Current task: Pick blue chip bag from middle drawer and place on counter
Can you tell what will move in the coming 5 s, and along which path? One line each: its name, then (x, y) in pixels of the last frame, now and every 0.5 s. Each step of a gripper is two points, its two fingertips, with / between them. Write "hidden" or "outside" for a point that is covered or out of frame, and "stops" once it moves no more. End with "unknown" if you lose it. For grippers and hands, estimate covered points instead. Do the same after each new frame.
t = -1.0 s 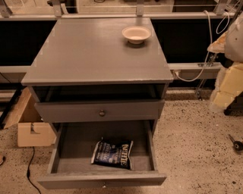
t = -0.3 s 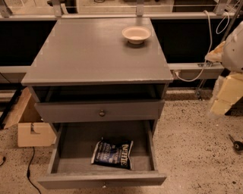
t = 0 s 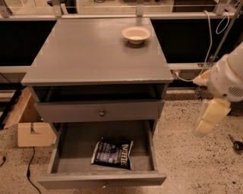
robot gripper: (198, 134)/(193, 81) (170, 164)/(173, 118) (159, 169)/(165, 126) (149, 167)/(155, 128) (131, 166)/(139, 131) (120, 165)/(130, 132) (119, 164)/(128, 133) (117, 163)/(127, 134) (118, 161)/(128, 134) (119, 158)/(127, 138) (121, 154)/(125, 146)

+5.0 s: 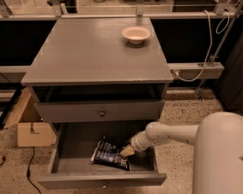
blue chip bag: (112, 155) (114, 148) (116, 142) (120, 139) (121, 136) (120, 127) (119, 110) (118, 92) (117, 67) (114, 56) (111, 44)
robot gripper: (121, 154)/(125, 146) (124, 150)/(127, 142) (127, 145)/(129, 139) (131, 143)/(133, 138) (134, 139)/(135, 134) (135, 130)/(135, 124) (135, 113)/(136, 107) (135, 96)/(136, 90) (134, 71)/(136, 64) (129, 58)/(130, 52) (123, 44)/(125, 39)

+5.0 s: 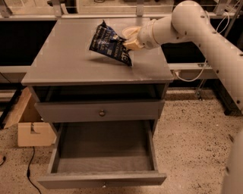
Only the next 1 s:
blue chip bag: (111, 44) (111, 49) (113, 52)
robot gripper: (123, 44)/(125, 39) (122, 49)/(127, 37) (125, 62)/(136, 29)

